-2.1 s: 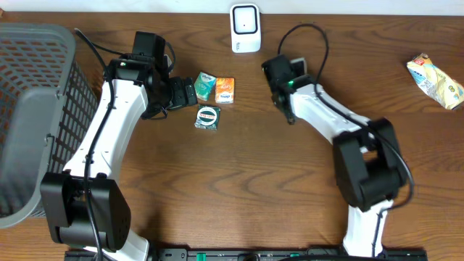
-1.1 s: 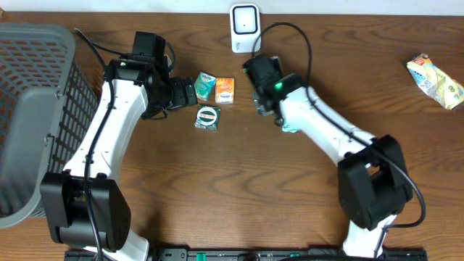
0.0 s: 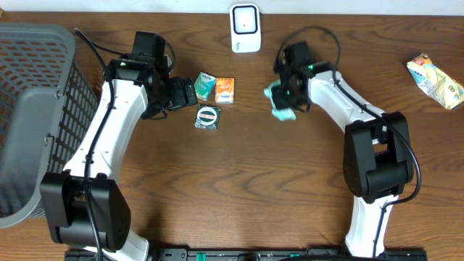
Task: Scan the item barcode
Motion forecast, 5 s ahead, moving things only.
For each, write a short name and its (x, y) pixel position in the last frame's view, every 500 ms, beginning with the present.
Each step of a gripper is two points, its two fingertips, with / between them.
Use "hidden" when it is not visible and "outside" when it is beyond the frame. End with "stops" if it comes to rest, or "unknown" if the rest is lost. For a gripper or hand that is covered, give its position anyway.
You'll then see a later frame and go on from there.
light teal crinkled packet: (280, 101) (247, 34) (244, 9) (250, 5) (306, 23) (378, 55) (394, 65) hidden hidden hidden hidden
yellow snack bag: (436, 81) (436, 81) (436, 81) (436, 81) (436, 81) (436, 81) (436, 81) (442, 86) (451, 92) stops
robot's right gripper: (277, 98)/(280, 98) (241, 34)/(244, 34) (246, 0)/(249, 0) (248, 7)/(251, 7) (318, 21)/(321, 20) (381, 54)/(409, 57) (369, 38)/(378, 39) (365, 44)/(375, 46) (391, 53)/(408, 58) (303, 28)/(321, 34) (225, 65)/(253, 65)

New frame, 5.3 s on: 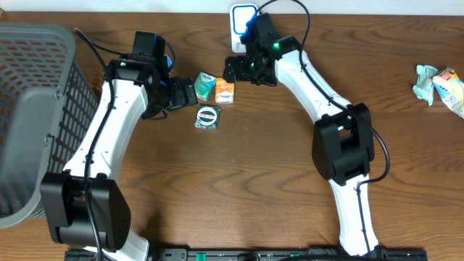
orange tissue pack: (225, 90) (225, 90) (225, 90) (223, 93) (248, 75) (248, 73) (258, 65) (254, 70) (257, 61) hidden hidden
robot's right gripper: (224, 77)/(252, 78) (222, 89)/(236, 90) (224, 90)/(232, 91) (224, 93)/(224, 93) (252, 74)/(252, 74) (250, 73)/(250, 73) (260, 64)/(260, 64) (259, 66)/(259, 66) (261, 40)/(261, 40) (256, 7)/(256, 7) (255, 17)/(255, 17)

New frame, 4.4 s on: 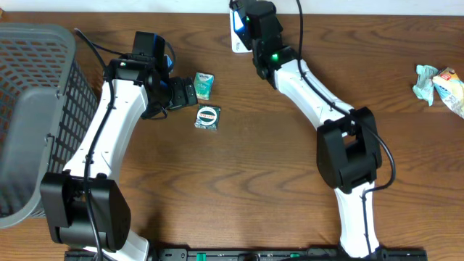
green tissue pack: (203, 86) (203, 86) (203, 86) (203, 86) (203, 86) (203, 86) (216, 85) (238, 85) (260, 85) hidden hidden
robot's right gripper: (255, 12)/(255, 12) (254, 18)/(254, 18) (326, 15)/(326, 15) (389, 71)/(426, 70) (298, 46)/(315, 52) (209, 68)/(234, 69) (200, 79)/(220, 83) (229, 85)/(233, 86) (266, 69)/(282, 69) (259, 91)/(271, 85) (260, 90)/(260, 90)

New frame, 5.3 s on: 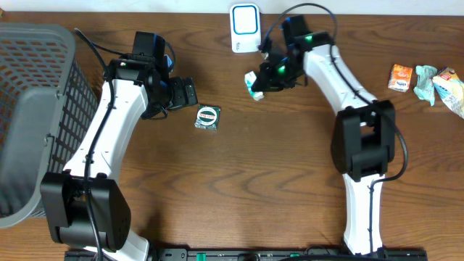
green tissue pack: (254, 86) (262, 107) (264, 107) (259, 108) (258, 96) (268, 65) (259, 56) (252, 58) (248, 65) (258, 64) (276, 54)
robot's right gripper: (253, 89)/(254, 89) (268, 107)/(272, 110) (277, 97)/(295, 104) (261, 107)/(265, 107) (263, 95)/(263, 95) (271, 66)/(271, 66) (257, 57)/(257, 57) (254, 58)/(254, 58) (252, 59)/(252, 59) (267, 79)/(267, 79) (276, 30)/(276, 30)

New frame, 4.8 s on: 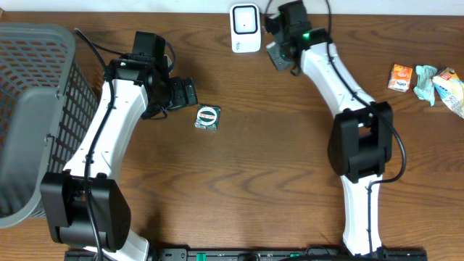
green tissue pack: (276, 54) hidden hidden hidden hidden hidden (407, 58) stops
robot's left gripper: (162, 107)/(195, 98) (162, 107)/(195, 98) (162, 107)/(195, 98) (162, 107)/(195, 98) (162, 107)/(195, 98) (162, 107)/(195, 98) (162, 107)/(195, 98) (162, 107)/(195, 98) (162, 107)/(195, 98) (162, 104)/(195, 95) (180, 106)/(212, 100)
robot's right gripper: (282, 50)/(282, 50) (270, 5)/(270, 5) (250, 11)/(250, 11) (264, 8)/(264, 8) (387, 44)/(388, 44) (387, 64)/(423, 59) (332, 52)/(357, 55) (302, 57)/(326, 57) (252, 71)/(282, 68) (293, 64)/(328, 66) (293, 64)/(328, 66)

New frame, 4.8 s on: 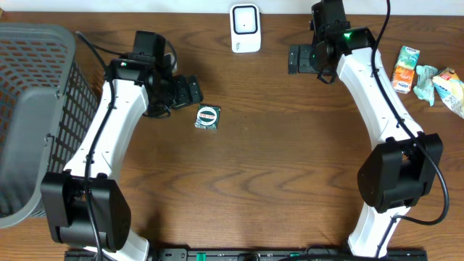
dark green box with round white label: (207, 117) (207, 117) (207, 117) (207, 117) (214, 117) (223, 116) (243, 113) (268, 108) stops
robot's left gripper: (169, 106)/(201, 96) (178, 102)/(189, 101) (177, 117)/(178, 116) (186, 115)/(187, 115) (235, 124)/(235, 124) (199, 121)/(200, 121) (229, 116)/(230, 116) (237, 123)/(238, 123) (168, 126)/(199, 113) stops
robot's right gripper: (293, 64)/(328, 66) (293, 64)/(328, 66) (293, 64)/(328, 66) (293, 64)/(328, 66) (293, 64)/(328, 66) (293, 64)/(328, 66) (293, 64)/(328, 66) (293, 64)/(328, 66) (293, 64)/(328, 66) (255, 89)/(282, 79) (258, 116)/(279, 102)

